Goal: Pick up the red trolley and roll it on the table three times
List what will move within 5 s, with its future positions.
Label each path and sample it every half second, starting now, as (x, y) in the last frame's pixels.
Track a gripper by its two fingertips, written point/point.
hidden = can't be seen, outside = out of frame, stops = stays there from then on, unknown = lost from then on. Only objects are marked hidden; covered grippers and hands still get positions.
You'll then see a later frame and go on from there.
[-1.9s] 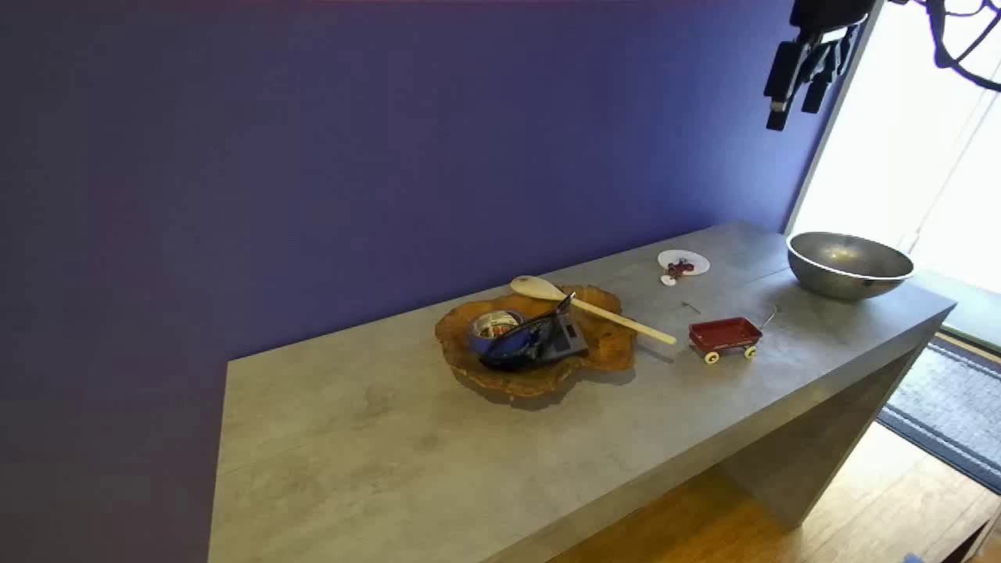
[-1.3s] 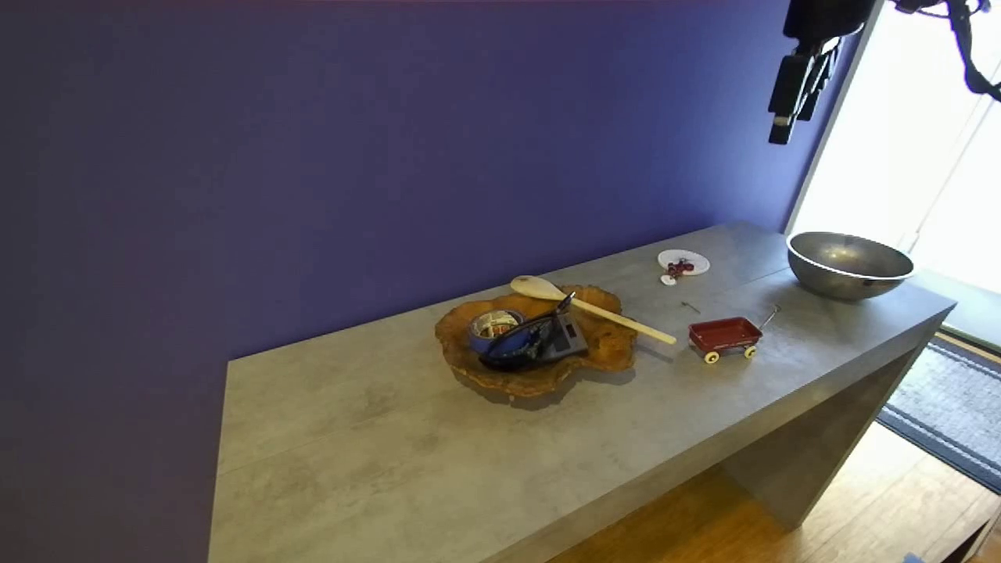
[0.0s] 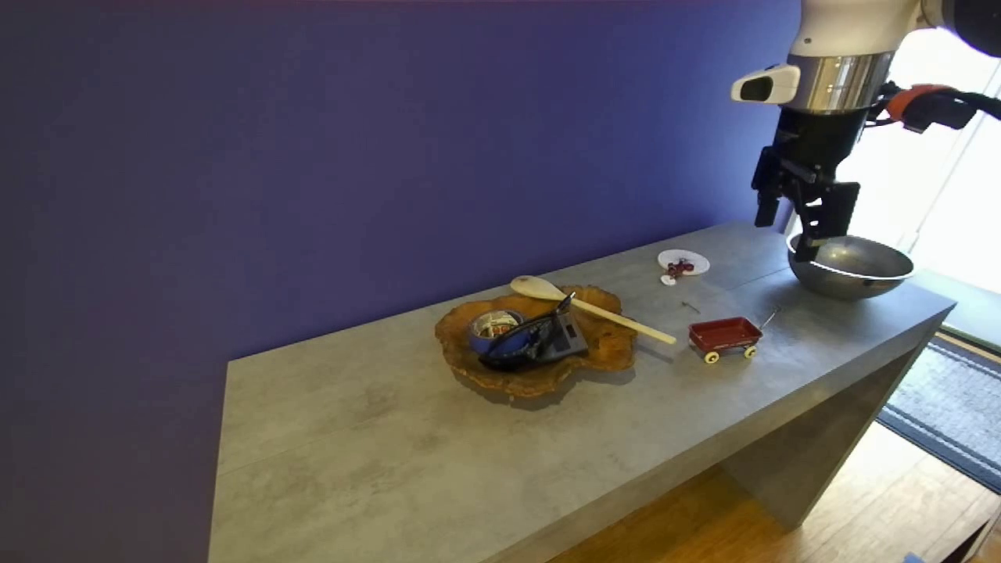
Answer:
red toy trolley: (726, 336) (726, 336) (726, 336) (726, 336) (726, 336) (726, 336) (722, 335) (719, 333) (711, 334) (709, 346) (706, 347)
gripper: (765, 224)/(800, 256) (749, 279)/(803, 311) (752, 292)/(803, 323) (731, 307)/(773, 338) (717, 311)/(756, 343) (704, 312)/(743, 344) (702, 318)/(735, 348) (702, 328)/(723, 347) (692, 325)/(715, 346) (690, 339)/(716, 360) (688, 344)/(714, 363)

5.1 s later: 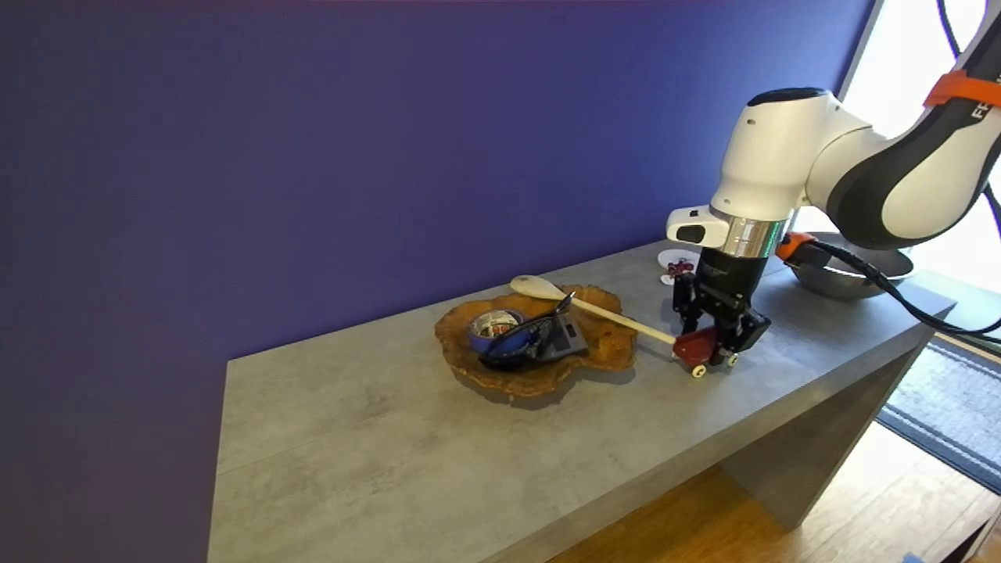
red toy trolley: (705, 347) (711, 334) (731, 328) (749, 316) (750, 313) (738, 322) (728, 330) (723, 333) (718, 335) (720, 332) (731, 323)
gripper: (687, 342)/(713, 362) (693, 330)/(717, 349) (723, 331)/(748, 348) (729, 323)/(755, 339) (738, 311)/(767, 327) (725, 330)/(757, 348) (708, 335)/(735, 354) (698, 344)/(723, 362) (688, 333)/(727, 361) (695, 337)/(720, 354) (712, 326)/(736, 343)

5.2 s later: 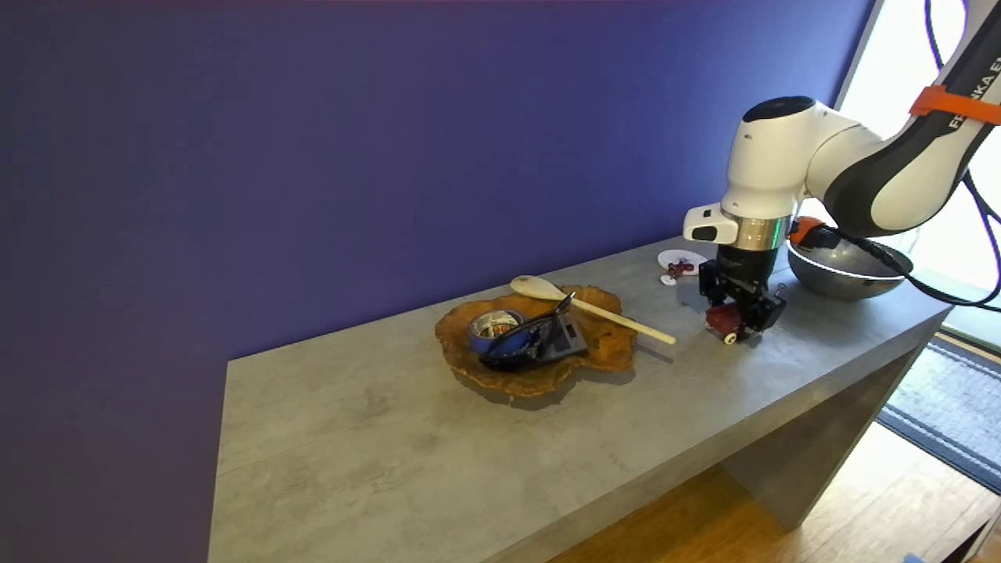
gripper: (716, 322)/(740, 339) (727, 318)/(756, 339) (726, 313)/(760, 335) (727, 317)/(756, 335) (711, 324)/(741, 344) (710, 329)/(737, 348) (713, 324)/(739, 343) (723, 315)/(747, 334) (722, 299)/(761, 329) (742, 256)/(774, 289) (782, 215)/(794, 242)

